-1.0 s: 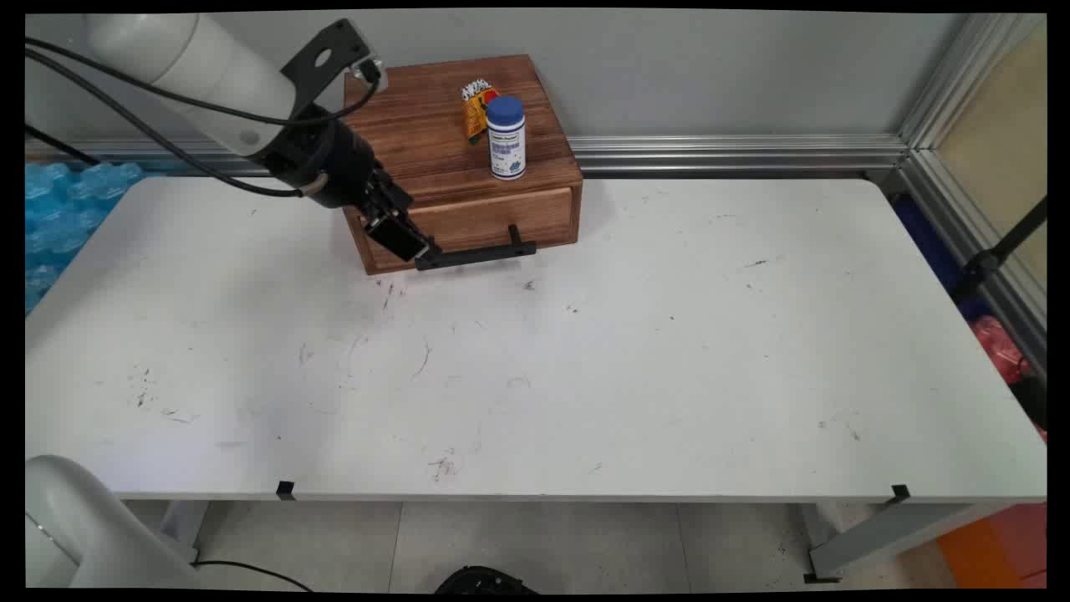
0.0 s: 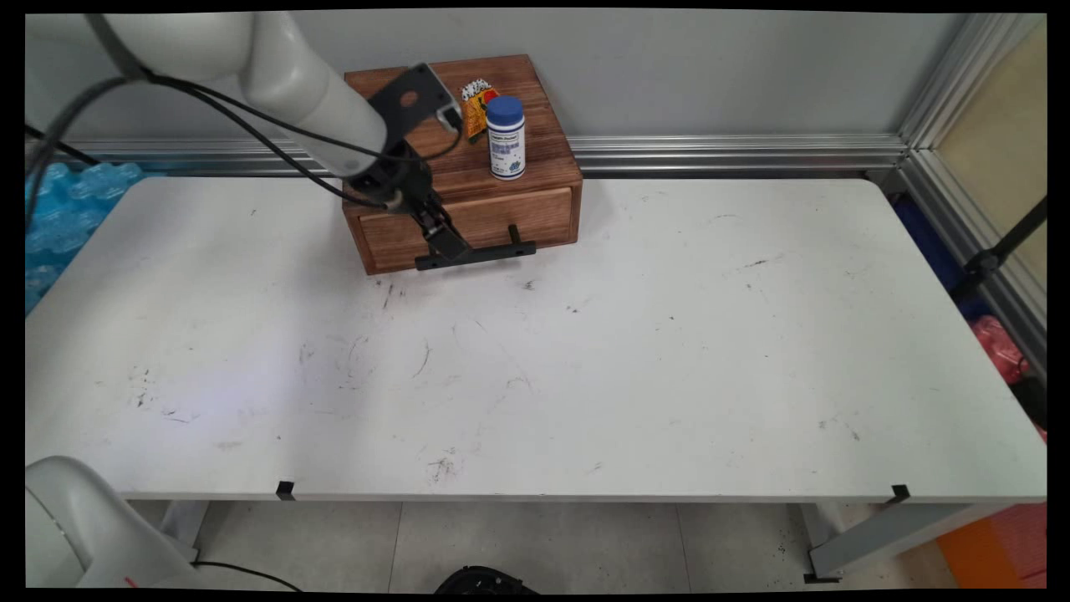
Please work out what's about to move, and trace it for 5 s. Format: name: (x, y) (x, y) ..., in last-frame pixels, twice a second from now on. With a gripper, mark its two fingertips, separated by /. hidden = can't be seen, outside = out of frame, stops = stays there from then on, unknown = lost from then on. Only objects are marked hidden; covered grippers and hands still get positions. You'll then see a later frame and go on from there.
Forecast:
wooden drawer with black handle: (473, 229) (473, 229) (473, 229) (473, 229) (474, 233) (476, 240) (477, 247) (478, 254) (480, 264) (482, 273) (485, 282)
black robot gripper: (463, 259)/(446, 234) (480, 280)/(459, 245) (486, 298)/(464, 254) (485, 309)/(465, 257) (485, 317)/(466, 261) (489, 335)/(469, 275) (495, 356)/(473, 292) (500, 377)/(477, 309) (508, 397)/(483, 327) (515, 418)/(488, 346) (521, 445)/(494, 368)

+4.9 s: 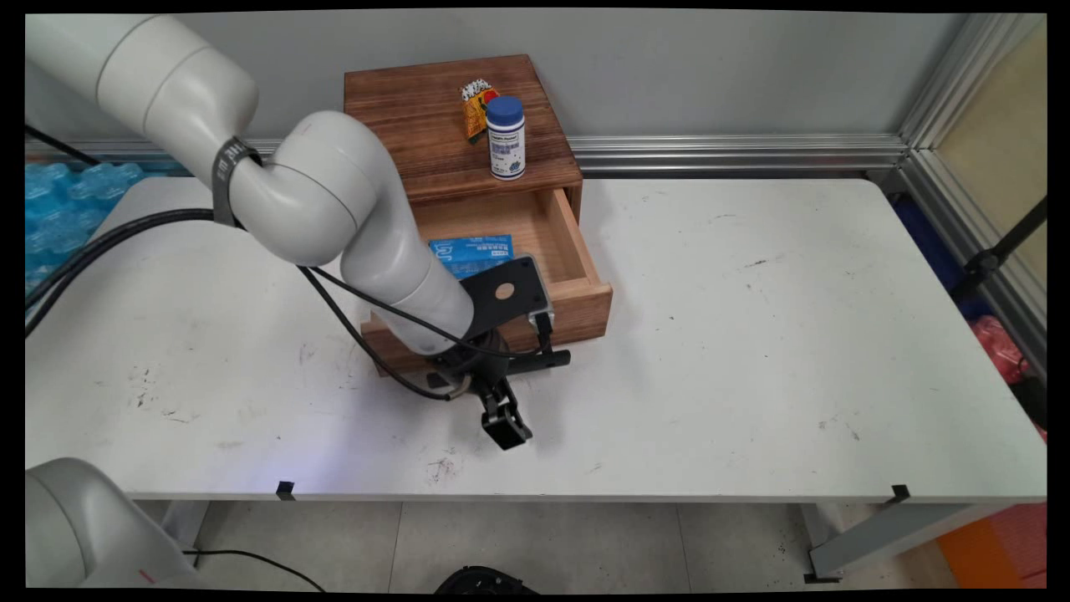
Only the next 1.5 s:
wooden drawer with black handle: (485, 281) (486, 292) (490, 302) (492, 309)
black robot gripper: (520, 441)/(493, 365) (526, 468)/(498, 386) (533, 490)/(504, 407) (540, 505)/(510, 420)

